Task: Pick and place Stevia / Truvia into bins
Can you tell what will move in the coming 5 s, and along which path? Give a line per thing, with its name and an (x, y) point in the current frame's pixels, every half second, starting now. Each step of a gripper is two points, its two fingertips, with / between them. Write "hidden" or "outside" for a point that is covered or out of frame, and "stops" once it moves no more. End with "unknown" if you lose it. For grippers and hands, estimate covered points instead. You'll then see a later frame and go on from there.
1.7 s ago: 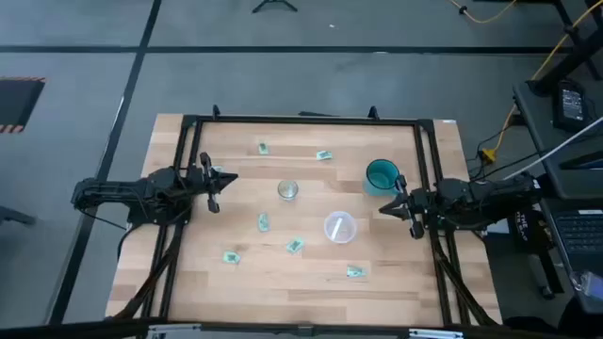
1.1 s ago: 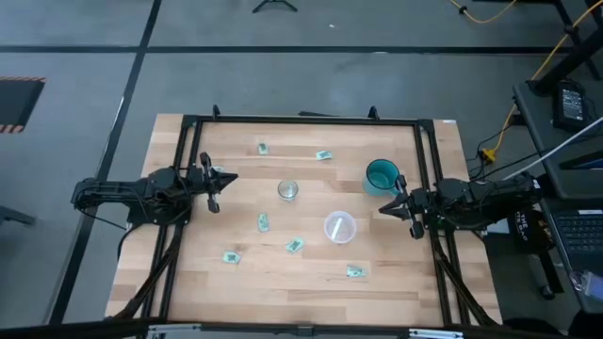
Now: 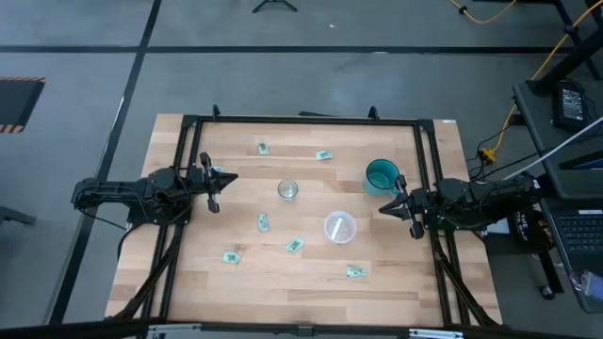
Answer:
robot's right gripper: (380, 212)/(379, 211) (380, 212)/(379, 211) (380, 212)/(379, 211) (380, 212)/(379, 211) (380, 212)/(379, 211) (380, 212)/(379, 211) (380, 212)/(379, 211) (380, 212)/(379, 211) (380, 212)/(379, 210) (381, 197)/(381, 196) (375, 177)/(375, 175)

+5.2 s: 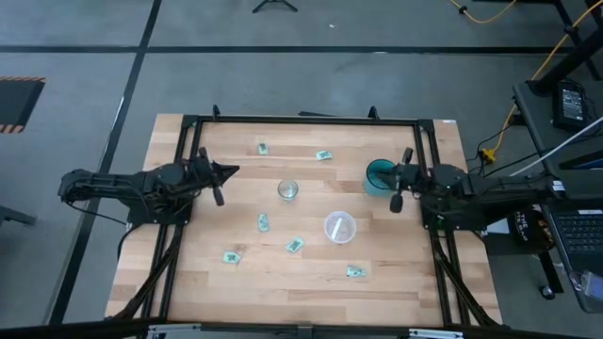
robot's left gripper: (240, 167)/(240, 167) (237, 159)/(240, 163) (236, 158)/(242, 169) (225, 161)/(232, 171) (211, 170)/(218, 180) (211, 171)/(217, 181) (212, 169)/(217, 180) (212, 170)/(218, 179) (217, 170)/(223, 178) (224, 162)/(229, 170) (224, 167)/(228, 176)

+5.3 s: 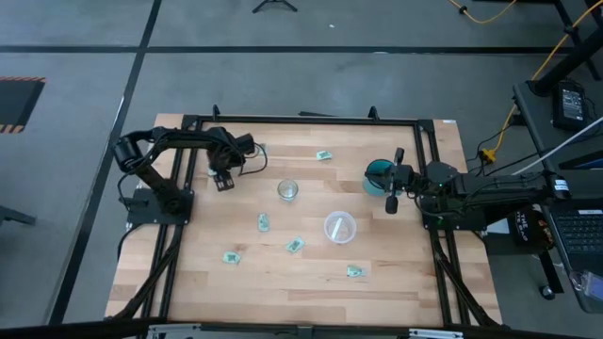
green sweetener packet: (216, 170) (216, 170) (216, 170) (214, 172) (212, 174) (210, 175) (209, 175) hidden hidden (268, 184) (277, 184)
robot's left gripper: (216, 169)/(218, 178) (221, 166)/(223, 175) (217, 168)/(220, 177) (215, 170)/(216, 175) (216, 175)/(216, 175) (214, 177)/(214, 177) (219, 171)/(219, 171) (249, 153)/(249, 153) (264, 162)/(264, 162) (271, 183)/(270, 183) (278, 181)/(278, 181)

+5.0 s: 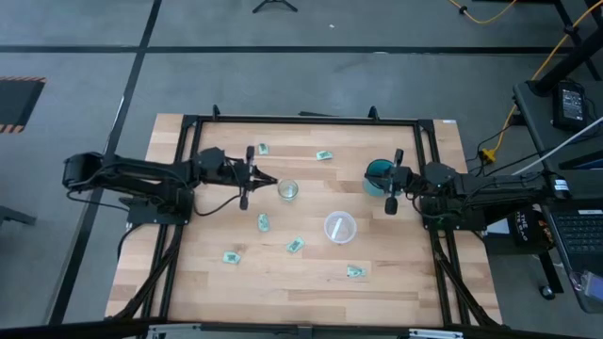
green sweetener packet: (277, 184) (283, 187) (287, 190) stops
robot's left gripper: (278, 181)/(278, 181) (288, 184)/(288, 185) (290, 189)/(290, 190) (291, 189)/(291, 190) (291, 187)/(291, 191) (292, 180)/(293, 189) (283, 174)/(284, 183) (261, 159)/(264, 167) (256, 155)/(260, 163) (257, 149)/(261, 157) (260, 138)/(262, 147)

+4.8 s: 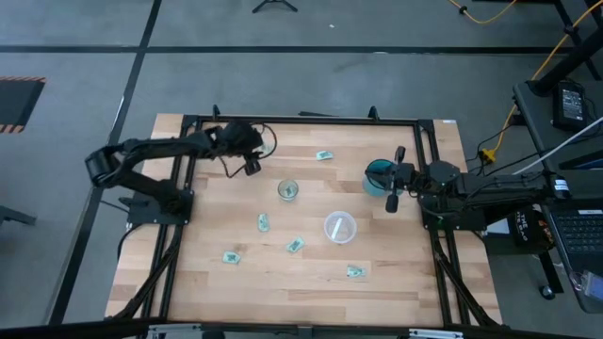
green sweetener packet: (263, 149) (263, 149) (263, 149) (263, 149) hidden (259, 149) (264, 143) (278, 160) (291, 180) (294, 187) (298, 185)
robot's left gripper: (260, 144)/(263, 152) (260, 135)/(262, 144) (260, 141)/(260, 149) (264, 138)/(264, 146) (262, 142)/(262, 149) (260, 148)/(260, 148) (265, 135)/(265, 135) (279, 157)/(279, 157) (289, 175)/(289, 175) (295, 183)/(295, 183) (304, 178)/(304, 178)
robot's right gripper: (365, 173)/(365, 171) (365, 173)/(365, 171) (365, 174)/(365, 172) (365, 173)/(365, 172) (365, 174)/(365, 172) (365, 174)/(365, 173) (365, 174)/(365, 173) (365, 173)/(365, 172) (364, 174)/(365, 173) (351, 192)/(352, 191) (325, 198)/(325, 197)

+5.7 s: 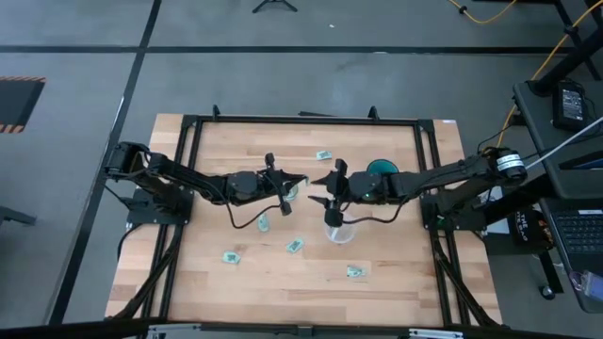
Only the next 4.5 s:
green sweetener packet: (303, 183) (303, 184) (302, 185) (302, 185) (315, 185) (327, 210) (331, 220) (334, 224) (337, 227) (338, 229)
robot's left gripper: (305, 176)/(305, 176) (305, 177)/(306, 177) (305, 186)/(305, 186) (304, 193)/(305, 196) (284, 193)/(285, 198) (271, 207)/(271, 207) (271, 214)/(271, 214) (270, 221)/(270, 221) stops
robot's right gripper: (308, 196)/(311, 183) (304, 190)/(308, 177) (307, 185)/(307, 185) (308, 184)/(308, 184) (318, 186)/(318, 185) (331, 216)/(331, 216) (336, 223)/(336, 223) (339, 226)/(339, 226) (341, 231)/(341, 231) (341, 231)/(341, 230)

